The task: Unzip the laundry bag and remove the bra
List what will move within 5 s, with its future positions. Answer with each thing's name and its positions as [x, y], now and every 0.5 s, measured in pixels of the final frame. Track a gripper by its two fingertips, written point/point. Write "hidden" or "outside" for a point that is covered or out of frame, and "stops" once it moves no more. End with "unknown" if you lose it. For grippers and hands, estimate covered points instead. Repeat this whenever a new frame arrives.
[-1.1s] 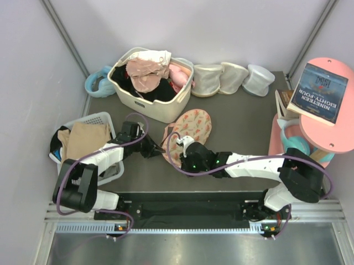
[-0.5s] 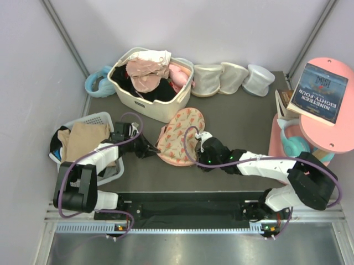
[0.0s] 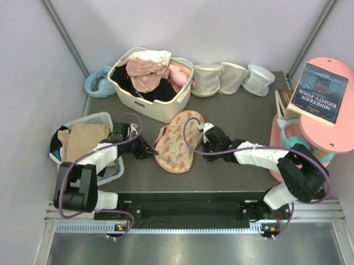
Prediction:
pink floral laundry bag: [179, 142] [180, 144] [180, 144] [181, 144] [181, 144] [183, 145] [189, 146] [198, 150] stops
navy blue bra: hidden hidden hidden hidden hidden hidden [182, 143] [184, 144] [184, 143] [183, 143] [181, 129]
robot's left gripper: [157, 154]/[157, 154] [160, 155]/[162, 153] [146, 156]/[161, 147] [126, 143]/[141, 132] [123, 144]/[138, 133] [126, 143]/[140, 133] [149, 145]/[166, 139] [161, 141]/[176, 137] [170, 141]/[179, 139] [176, 140]/[176, 140] [184, 126]/[184, 126]
robot's right gripper: [204, 156]/[204, 156] [196, 148]/[199, 147] [169, 162]/[177, 155] [159, 169]/[167, 160] [163, 164]/[163, 164] [177, 145]/[177, 145] [223, 159]/[223, 159] [223, 158]/[244, 161] [213, 153]/[233, 154] stops

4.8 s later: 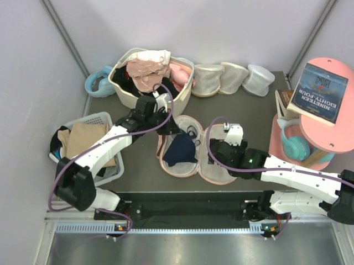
pink floral laundry bag: [199, 150] [199, 150] [199, 150] [199, 150] [199, 150] [199, 150] [200, 150] [211, 149] [211, 145] [201, 147] [200, 149]
navy blue bra: [180, 145] [184, 99] [168, 60] [156, 69] [154, 71] [153, 73] [150, 73] stops
robot's left gripper: [181, 132]/[181, 132] [187, 75]/[187, 75] [157, 27]/[157, 27] [158, 69]/[158, 69] [146, 74]/[160, 69] [132, 70]/[148, 62] [123, 64]/[141, 57] [121, 84]/[139, 77] [118, 101]/[136, 93] [114, 112]/[132, 104] [112, 121]/[131, 112]
robot's right gripper: [212, 153]/[233, 153] [210, 150]/[230, 150] [209, 150]/[229, 150] [209, 150]/[229, 150] [220, 147]/[240, 151] [230, 159]/[246, 163] [235, 161]/[238, 162] [248, 154]/[248, 154] [231, 132]/[231, 132] [194, 151]/[194, 151] [183, 150]/[200, 142]

